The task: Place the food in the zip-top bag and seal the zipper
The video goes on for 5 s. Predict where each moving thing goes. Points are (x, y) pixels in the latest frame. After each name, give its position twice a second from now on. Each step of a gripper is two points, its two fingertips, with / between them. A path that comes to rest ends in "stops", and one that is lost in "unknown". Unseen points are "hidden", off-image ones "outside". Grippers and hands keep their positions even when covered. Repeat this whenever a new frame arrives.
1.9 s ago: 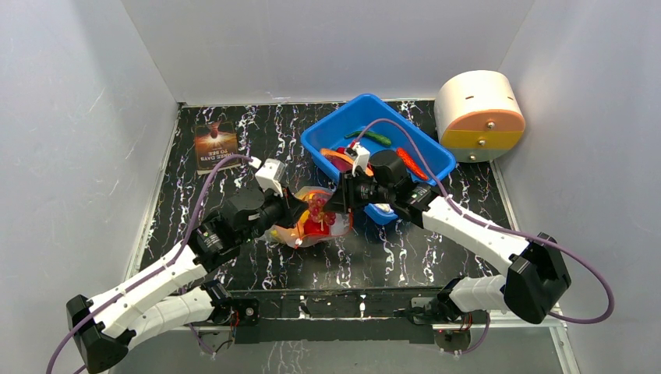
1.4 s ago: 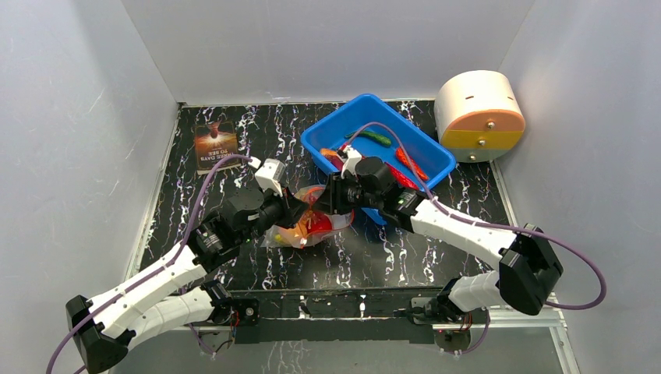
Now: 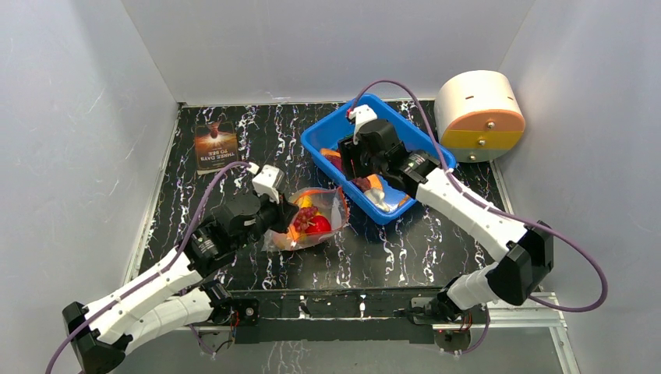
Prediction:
red chili pepper: hidden (401, 177) (401, 177) (401, 178) (402, 175) (399, 171) (381, 169) (353, 183) (338, 193) (331, 197) (327, 203)
robot's right gripper: (343, 165)/(357, 160) (378, 152)/(389, 149) (387, 169)/(396, 166) (391, 174)/(398, 171) (394, 174)/(397, 172) (395, 160)/(399, 159) (378, 155)/(382, 154) (351, 158)/(354, 157) (331, 177)/(334, 177) (324, 181)/(327, 180) (319, 195)/(322, 193)

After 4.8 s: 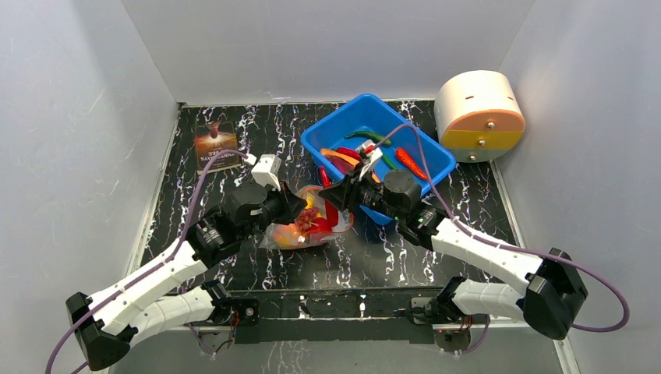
red chili pepper: (328, 197) (325, 212) (322, 225) (322, 229) (323, 231) (325, 233) stops
round red fruit: (319, 229) (322, 233) (322, 237) (321, 239) (322, 240) stops
robot's right gripper: (319, 192)/(322, 190) (315, 213)/(316, 208) (315, 230)/(315, 224) (317, 231)/(316, 226) (321, 238)/(319, 219) (324, 229)/(325, 209) (325, 199)/(333, 182) (355, 158)/(364, 153) (369, 160)/(376, 158) (362, 167)/(371, 164) (360, 163)/(367, 161)

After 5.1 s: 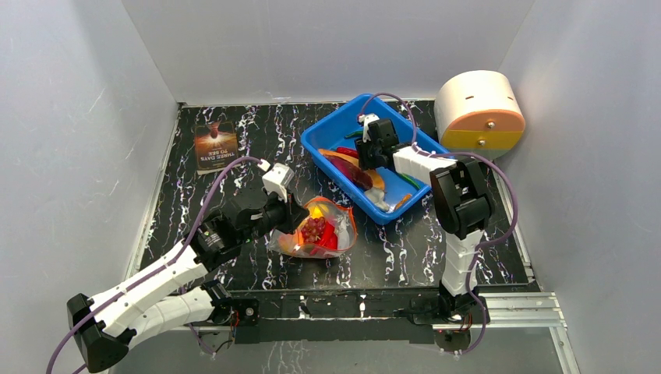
orange-red carrot: hidden hidden hidden hidden (411, 165) (411, 167) (411, 164) (406, 154) (387, 162) (359, 181) (341, 208)
robot's right gripper: (361, 163)/(368, 161) (359, 162)/(369, 158) (364, 159)/(373, 156) (388, 151)/(398, 147) (398, 154)/(408, 150) (399, 158)/(406, 155) (400, 149)/(406, 146) (395, 136)/(402, 134) (374, 146)/(381, 142) (344, 187)/(347, 180) (330, 227)/(329, 218)

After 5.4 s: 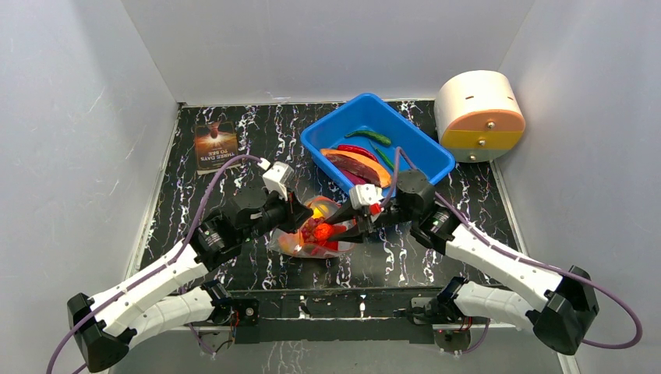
orange-red carrot: (329, 230) (323, 238) (323, 233) (327, 236) (332, 244) (333, 245) (333, 244) (333, 245) (333, 247) (335, 241) (336, 236)
orange peach: (289, 244) (289, 244) (289, 244) (289, 244) (289, 244) (289, 244) (289, 242) (289, 239) (289, 238) (291, 232) (292, 228)
robot's left gripper: (313, 210)/(313, 210) (315, 213)/(315, 213) (315, 214)/(315, 214) (315, 214)/(315, 214) (316, 214)/(316, 214) (315, 212)/(315, 212) (315, 209)/(315, 209) (315, 207)/(315, 207) (307, 203)/(315, 207) (290, 209)/(299, 221) (291, 223)/(298, 237)
robot's right gripper: (325, 238)/(323, 228) (318, 246)/(315, 236) (317, 238)/(315, 225) (321, 244)/(318, 224) (319, 241)/(318, 232) (318, 239)/(318, 225) (315, 253)/(315, 238) (313, 250)/(314, 240) (314, 242)/(314, 242) (312, 232)/(312, 232) (312, 228)/(312, 228)

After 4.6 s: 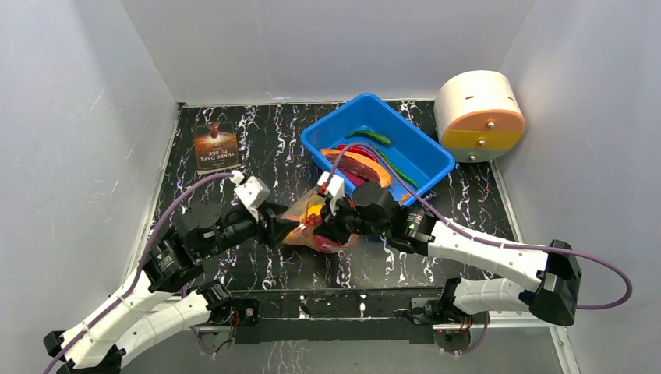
orange peach: (291, 229) (292, 227) (294, 228) (295, 231) hidden hidden hidden hidden hidden (295, 245) (295, 245)
robot's left gripper: (290, 209)/(299, 220) (291, 223)/(298, 237) (297, 220)/(304, 233) (302, 226)/(302, 226) (305, 234)/(305, 234) (307, 237)/(307, 237) stops

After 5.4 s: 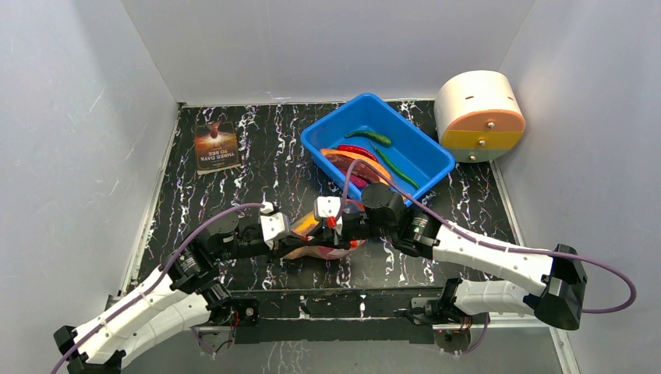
clear zip-top bag: (323, 232) (311, 245) (308, 247) (307, 248) (302, 252) (306, 256) (317, 251) stops
round red fruit: (329, 248) (325, 259) (325, 258) (327, 256) (322, 262) (323, 265) (334, 258) stops
orange peach: (294, 246) (283, 256) (283, 260) (284, 262) (277, 263) (278, 263) (290, 256) (288, 259) (282, 258) (286, 258) (289, 256)
yellow banana: (311, 228) (302, 259) (302, 264) (302, 265) (298, 271) (303, 275) (315, 267) (315, 266) (310, 267) (315, 268) (318, 266)
robot's left gripper: (309, 242)/(309, 242) (301, 241)/(301, 241) (301, 228)/(302, 233) (316, 241)/(316, 241) (307, 235)/(307, 235) (296, 226)/(296, 226) (290, 208)/(300, 230) (303, 211)/(310, 237) (310, 227)/(311, 230) (307, 228)/(307, 228) (299, 224)/(299, 224)
robot's right gripper: (305, 241)/(305, 240) (310, 238)/(310, 237) (313, 236)/(313, 235) (310, 236)/(310, 235) (312, 233)/(312, 232) (325, 229)/(325, 228) (330, 232)/(330, 231) (321, 230)/(321, 230) (318, 232)/(318, 231) (321, 230)/(321, 229) (332, 228)/(332, 227)

